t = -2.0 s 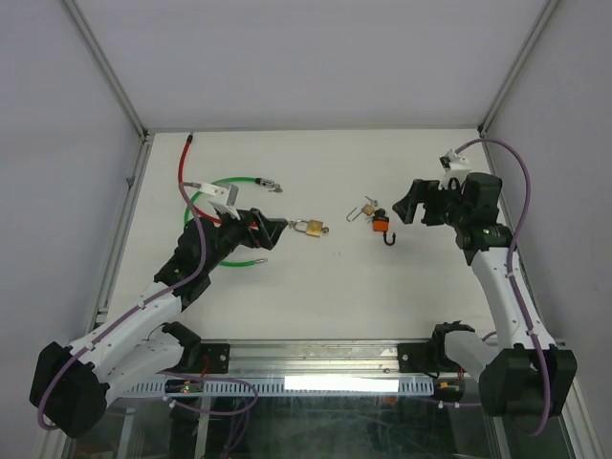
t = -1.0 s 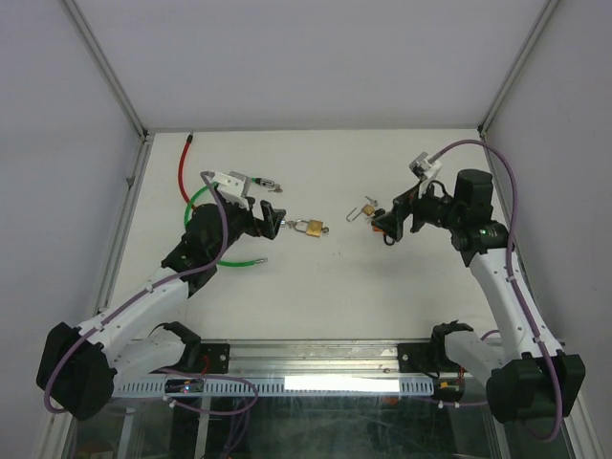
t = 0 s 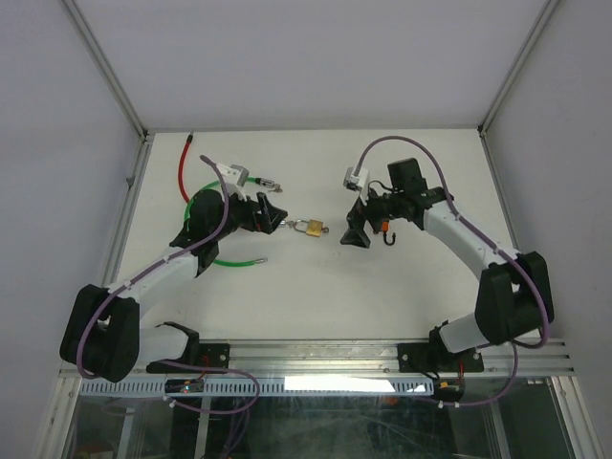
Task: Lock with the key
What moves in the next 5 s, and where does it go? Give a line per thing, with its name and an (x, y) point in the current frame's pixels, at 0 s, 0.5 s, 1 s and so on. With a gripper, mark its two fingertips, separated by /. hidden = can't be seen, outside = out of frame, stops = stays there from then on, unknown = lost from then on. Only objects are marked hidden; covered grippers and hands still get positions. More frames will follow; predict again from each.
large brass padlock: (311, 228) (311, 228) (311, 228) (311, 228) (311, 228) (315, 228) (323, 227) (331, 226) stops
small silver key: (324, 229) (324, 229) (324, 229) (324, 229) (324, 230) (328, 231) (336, 233) (343, 235) (345, 238) (342, 235) (341, 234)
robot's left gripper: (262, 205)/(286, 212) (257, 197)/(279, 206) (255, 199)/(277, 206) (255, 198)/(277, 206) (255, 198)/(277, 206) (255, 198)/(277, 206) (255, 198)/(277, 206) (265, 203)/(282, 212) (282, 213)/(292, 221) (294, 216)/(305, 217) (309, 212)/(321, 210)
robot's right gripper: (341, 242)/(349, 216) (307, 220)/(314, 198) (300, 220)/(305, 211) (304, 224)/(307, 220) (303, 224)/(305, 220) (304, 222)/(305, 219) (309, 222)/(310, 221) (324, 215)/(324, 215) (330, 216)/(330, 216) (328, 211)/(329, 211) (327, 212)/(327, 212)

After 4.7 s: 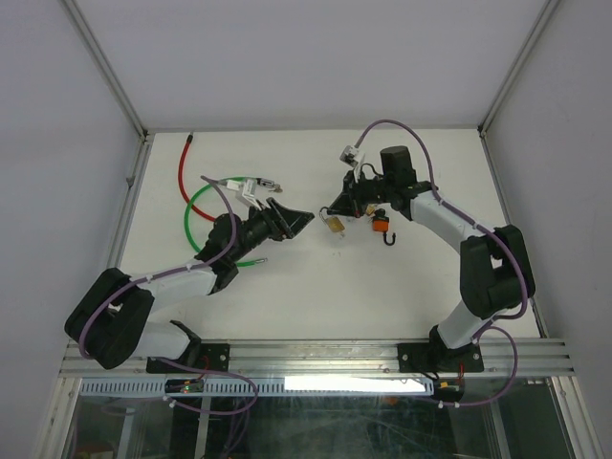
robot's left gripper: (300, 214)/(312, 214) (312, 212)/(320, 210) (315, 214)/(320, 213) (319, 217)/(321, 217) (315, 224)/(316, 224) (312, 209)/(313, 209) (318, 210)/(318, 210) stops
robot's right gripper: (328, 210)/(328, 210) (324, 214)/(324, 214) (324, 215)/(324, 215) (325, 215)/(325, 214) (327, 218)/(332, 207) (332, 241)/(337, 215) (323, 232)/(332, 208) (323, 231)/(332, 208) (326, 230)/(335, 207) (323, 227)/(328, 215) (326, 224)/(327, 221)

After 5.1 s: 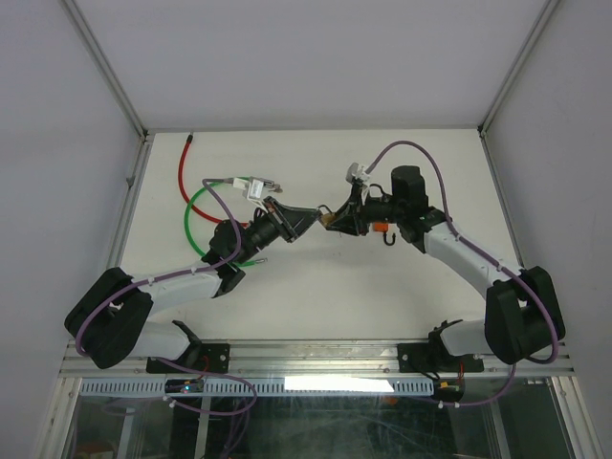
large brass padlock: (326, 217) (329, 223) (330, 232) (330, 239) (331, 242) (326, 249) (321, 256) (319, 261) stops
robot's left gripper: (320, 211)/(321, 211) (298, 205)/(309, 218) (311, 214)/(317, 226) (321, 225)/(325, 231) (324, 234)/(325, 235) (320, 238)/(321, 239) (316, 249)/(316, 251) (315, 255)/(315, 256) (315, 256)/(315, 258) stops
robot's right gripper: (327, 224)/(328, 221) (334, 228)/(334, 225) (334, 242)/(334, 238) (335, 245)/(334, 241) (336, 248)/(335, 245) (329, 255)/(328, 251) (322, 263)/(322, 259) (321, 269)/(320, 265) stops

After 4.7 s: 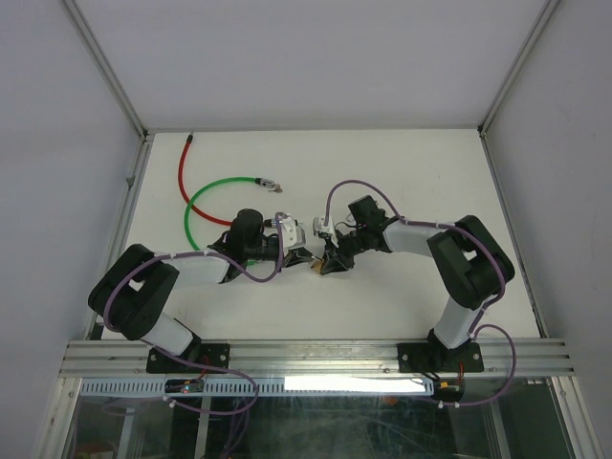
large brass padlock: (318, 265) (318, 265) (318, 266) (318, 266) (318, 266) (318, 265) (319, 265) (321, 264) (320, 265) (319, 255) (349, 226)
robot's left gripper: (314, 259)/(314, 260) (314, 261)/(314, 262) (316, 262)/(316, 263) (316, 262)/(316, 264) (316, 262)/(316, 263) (317, 261)/(317, 262) (320, 259)/(320, 260) (322, 258)/(323, 259) (324, 257)/(328, 268) (316, 256)/(326, 275) (305, 251)/(321, 274)
robot's right gripper: (319, 271)/(319, 267) (319, 272)/(318, 268) (320, 273)/(319, 269) (320, 273)/(320, 269) (320, 274)/(319, 270) (320, 273)/(320, 270) (320, 273)/(320, 269) (321, 272)/(321, 268) (320, 274)/(320, 270) (322, 265)/(321, 261) (350, 222)/(351, 219)

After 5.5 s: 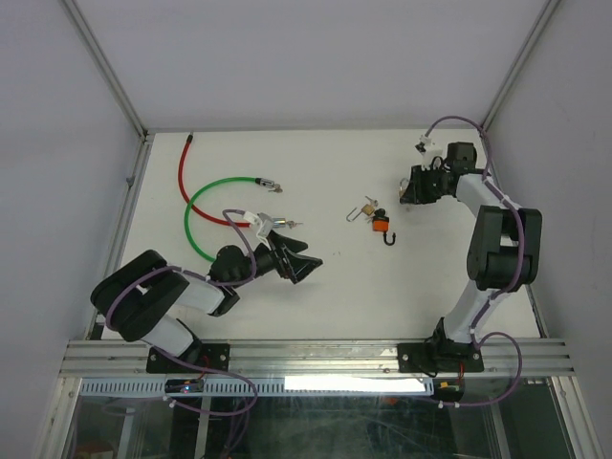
large brass padlock: (405, 191) (404, 196) (390, 184) (380, 179) (372, 179) (370, 180) (367, 181) (366, 183) (368, 185) (381, 179) (381, 182)
small silver key: (407, 208) (404, 210) (389, 200) (378, 197) (370, 198) (368, 198) (367, 199) (367, 200) (367, 204) (363, 221) (330, 217)
robot's left gripper: (307, 244)/(321, 259) (304, 243)/(318, 256) (333, 229)/(339, 232) (351, 213)/(357, 213) (363, 209)/(366, 209) (365, 205)/(367, 205) (366, 203)/(368, 202) (369, 202)/(369, 202) (368, 206)/(368, 206) (364, 229)/(364, 229) (329, 225)/(330, 225)
robot's right gripper: (401, 200)/(405, 199) (406, 207)/(410, 207) (383, 189)/(384, 190) (369, 184)/(369, 184) (365, 186)/(365, 185) (364, 186)/(363, 186) (361, 188)/(361, 187) (360, 189)/(360, 189) (363, 192)/(363, 192) (374, 185)/(374, 184) (375, 188)/(376, 188)

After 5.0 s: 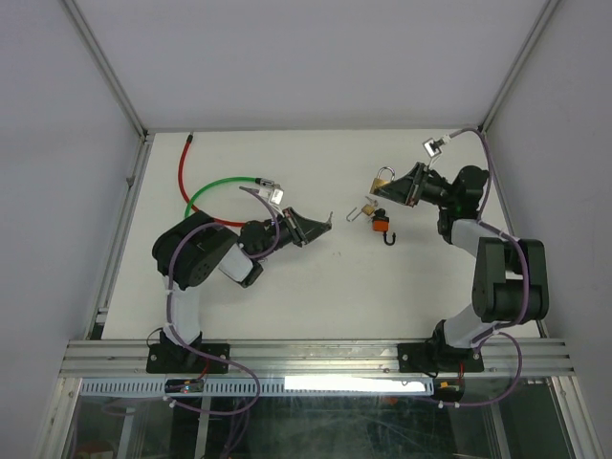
large brass padlock: (382, 183) (365, 181) (340, 185) (335, 190) stops
small silver key: (330, 218) (326, 204) (320, 185) (321, 195) stops
robot's left gripper: (331, 226)/(331, 226) (327, 210)/(328, 210) (320, 188)/(321, 188) (319, 195)/(321, 195) (309, 194)/(319, 193) (281, 201)/(301, 213) (282, 222)/(295, 235) (286, 228)/(297, 237) stops
robot's right gripper: (375, 188)/(376, 188) (358, 188)/(360, 187) (335, 191)/(337, 190) (332, 201)/(335, 200) (336, 191)/(346, 187) (356, 186)/(379, 165) (376, 203)/(396, 194) (369, 213)/(393, 207) (372, 217)/(394, 214) (371, 223)/(390, 221) (373, 223)/(389, 222)

